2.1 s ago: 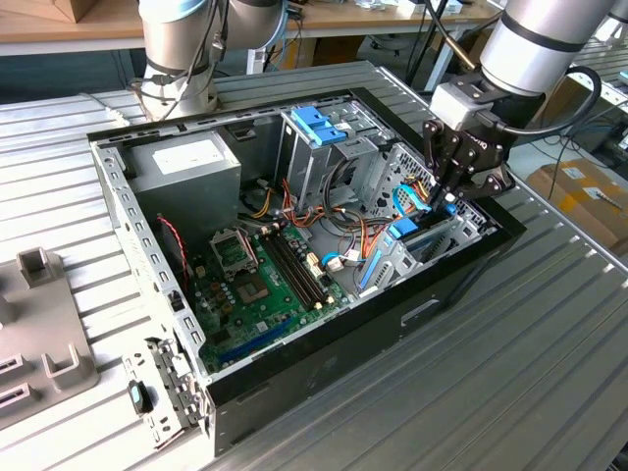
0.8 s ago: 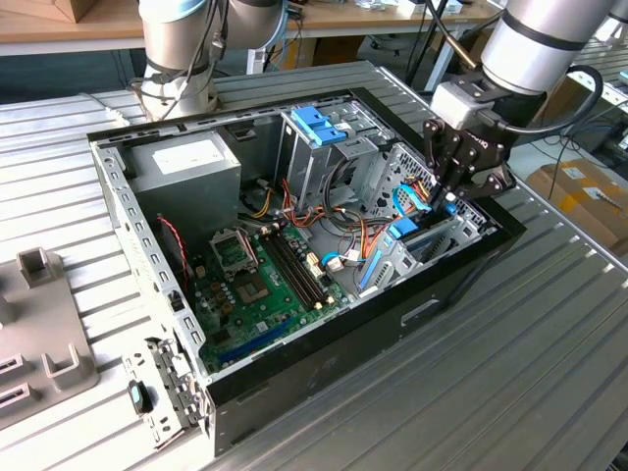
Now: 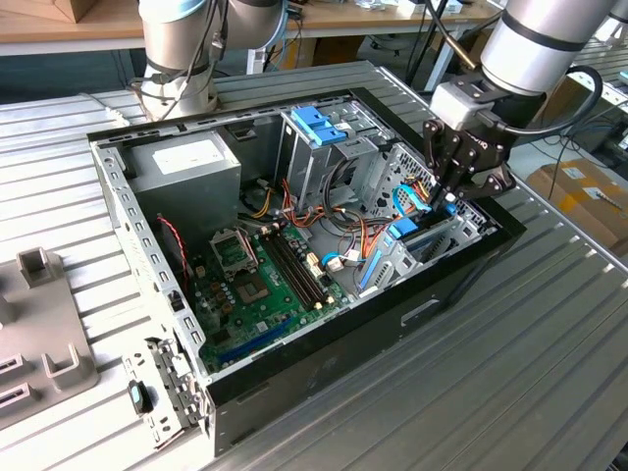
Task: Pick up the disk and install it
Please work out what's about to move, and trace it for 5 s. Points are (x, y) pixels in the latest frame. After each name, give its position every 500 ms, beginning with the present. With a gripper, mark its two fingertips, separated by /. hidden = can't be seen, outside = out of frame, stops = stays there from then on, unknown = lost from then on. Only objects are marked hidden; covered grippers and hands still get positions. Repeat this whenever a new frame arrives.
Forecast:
gripper: (438, 200)/(441, 204) (437, 201)/(440, 204) (437, 202)/(440, 205) (436, 203)/(439, 206) (435, 204)/(438, 207) (435, 205)/(438, 208) (435, 205)/(438, 208) (429, 199)/(444, 214) (428, 195)/(448, 214) (433, 186)/(453, 206) (437, 179)/(458, 199)

